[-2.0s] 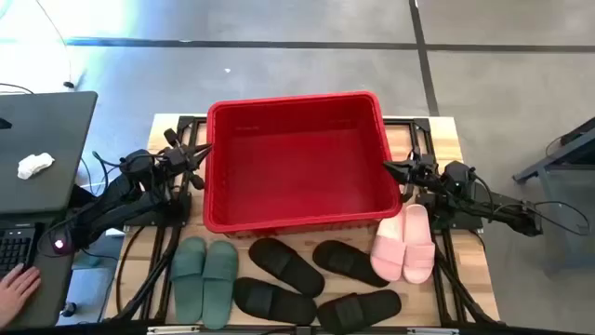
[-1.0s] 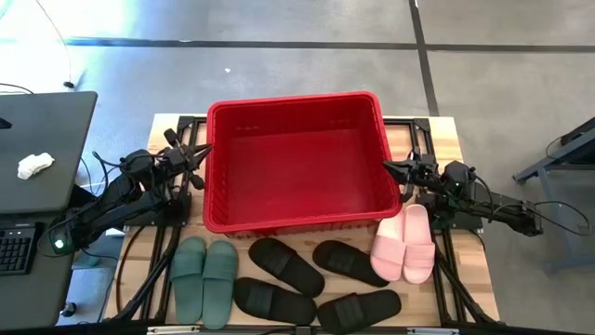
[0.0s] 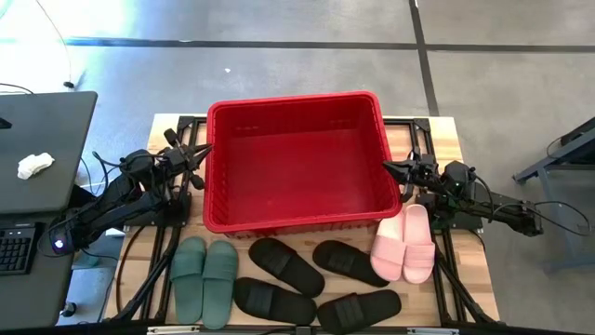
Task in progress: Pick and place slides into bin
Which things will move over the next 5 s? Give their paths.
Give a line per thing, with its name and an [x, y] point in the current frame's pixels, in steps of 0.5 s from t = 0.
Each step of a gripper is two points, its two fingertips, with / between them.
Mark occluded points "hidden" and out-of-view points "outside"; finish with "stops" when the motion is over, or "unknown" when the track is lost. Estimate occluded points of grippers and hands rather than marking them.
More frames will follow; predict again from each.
robot's left gripper: [214, 146]/[214, 148] [213, 146]/[214, 147] [208, 140]/[209, 142] [202, 140]/[203, 142] [203, 143]/[203, 144] [187, 144]/[187, 146] [191, 147]/[190, 149] [199, 149]/[199, 151] [198, 146]/[198, 147] [200, 146]/[200, 147] [201, 150]/[201, 151]
robot's right gripper: [382, 164]/[382, 164] [382, 164]/[382, 164] [382, 164]/[382, 164] [394, 155]/[394, 155] [459, 147]/[459, 147] [465, 164]/[465, 164] [441, 207]/[441, 207] [432, 212]/[432, 212] [419, 214]/[419, 214] [397, 187]/[397, 187] [383, 221]/[383, 221]

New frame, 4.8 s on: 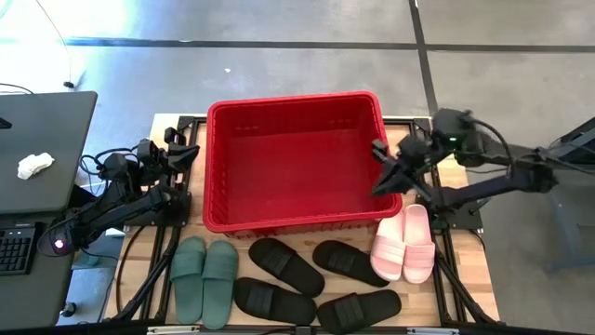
pink slide sandal: [418, 244] [418, 244] [418, 244] [418, 244] [418, 244] [418, 245] [416, 255] [417, 265] [419, 273] [392, 258] [364, 216]
robot's left gripper: [201, 148]/[200, 150] [201, 150]/[201, 152] [208, 154]/[208, 156] stops
robot's right gripper: [372, 197]/[372, 197] [419, 240]/[419, 240] [427, 252]/[427, 252] [422, 254]/[424, 249] [419, 254]/[422, 245] [420, 258]/[422, 248] [416, 267]/[417, 263] [420, 268]/[420, 268] [423, 276]/[423, 276] [404, 259]/[404, 259] [375, 216]/[375, 216]

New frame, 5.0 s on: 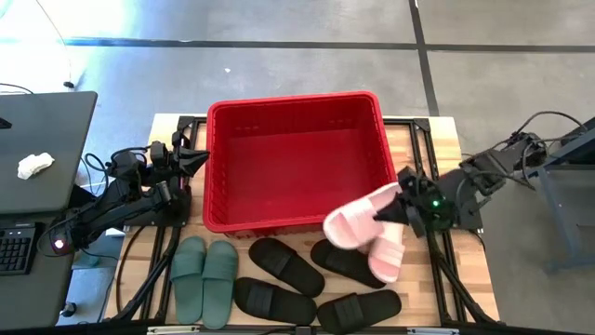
pink slide sandal: [364, 216] [350, 176] [327, 163] [315, 142] [307, 122] [308, 111] [309, 111] [310, 113] [309, 111] [290, 122] [271, 132]
robot's left gripper: [210, 153]/[211, 154] [207, 140]/[207, 141] [198, 132]/[199, 134] [213, 141]/[214, 143] [229, 132]/[229, 134] [255, 116]/[259, 128] [273, 109]/[278, 124] [273, 109]/[276, 116] [273, 108]/[274, 110] [273, 110]/[274, 111] [249, 115]/[249, 116]
robot's right gripper: [375, 216]/[375, 216] [355, 171]/[355, 171] [326, 156]/[326, 156] [304, 138]/[304, 138] [304, 119]/[304, 119] [304, 117]/[304, 117] [304, 119]/[304, 119] [305, 119]/[305, 119] [306, 120]/[306, 120] [315, 132]/[319, 120] [350, 124]/[355, 110]

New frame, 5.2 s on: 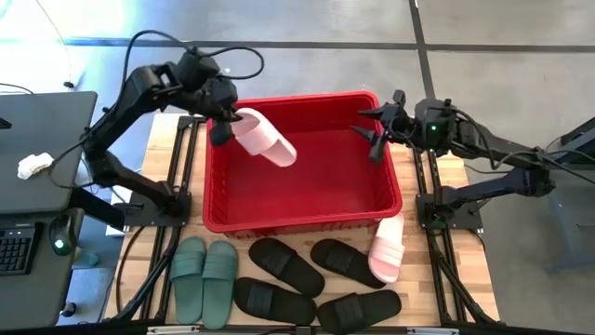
pink slide sandal: [263, 137] [257, 152] [262, 154] [249, 171] [243, 173] [238, 174] stops
robot's left gripper: [241, 118]/[242, 119] [248, 128]/[248, 130] [255, 128]/[255, 129] [247, 146]/[247, 147] [238, 153]/[237, 154] [235, 145]/[234, 149] [236, 140]/[236, 150] [236, 137]/[236, 149] [268, 133]/[267, 141] [301, 133]/[295, 143] [301, 149]/[294, 158]
robot's right gripper: [353, 127]/[358, 114] [355, 142]/[357, 130] [359, 160]/[360, 148] [354, 170]/[354, 159] [345, 176]/[344, 167] [344, 177]/[343, 167] [344, 175]/[344, 165] [344, 171]/[344, 161] [365, 173]/[366, 162] [414, 204]/[417, 198] [407, 242]/[408, 236]

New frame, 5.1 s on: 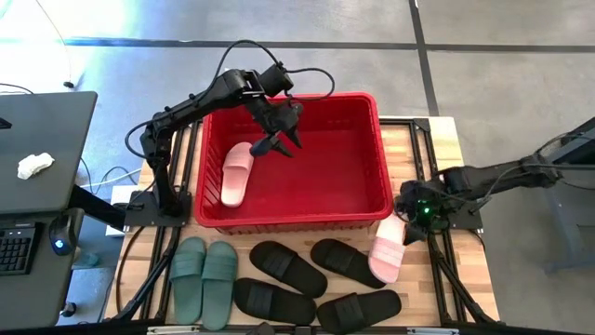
pink slide sandal: [387, 247] [387, 247] [387, 247] [387, 247] [387, 247] [387, 248] [390, 253] [390, 255] [390, 257] [391, 263] [393, 273]
robot's right gripper: [404, 245]/[406, 239] [396, 246]/[396, 238] [396, 249]/[396, 241] [396, 249]/[396, 242] [393, 253]/[393, 247] [392, 254]/[392, 249] [395, 257]/[395, 257] [390, 252]/[390, 252] [399, 254]/[399, 254] [389, 262]/[389, 262] [396, 277]/[396, 277]

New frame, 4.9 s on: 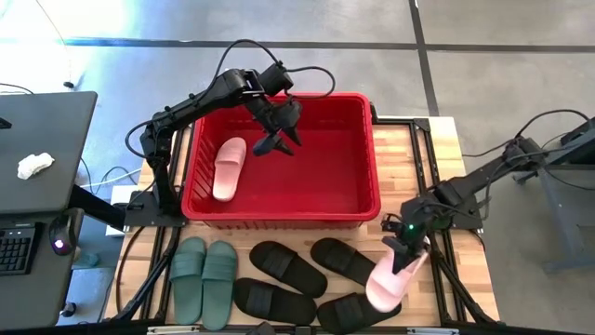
pink slide sandal: [397, 274] [376, 266] [350, 230] [336, 195] [336, 171] [337, 167] [339, 163] [339, 165] [338, 168] [333, 162] [325, 153]
robot's left gripper: [300, 147]/[294, 156] [298, 149]/[291, 158] [299, 148]/[292, 158] [298, 149]/[290, 159] [299, 150]/[290, 160] [294, 157]/[284, 165] [283, 166]/[275, 173] [271, 152]/[265, 161] [261, 135]/[255, 147] [253, 137]/[250, 150] [256, 132]/[256, 146]
robot's right gripper: [397, 275]/[397, 275] [380, 262]/[380, 262] [354, 234]/[354, 234] [339, 202]/[339, 202] [336, 178]/[336, 178] [338, 171]/[338, 171] [338, 171]/[338, 171] [338, 171]/[338, 171] [336, 173]/[336, 173] [330, 173]/[330, 173] [324, 155]/[324, 155]

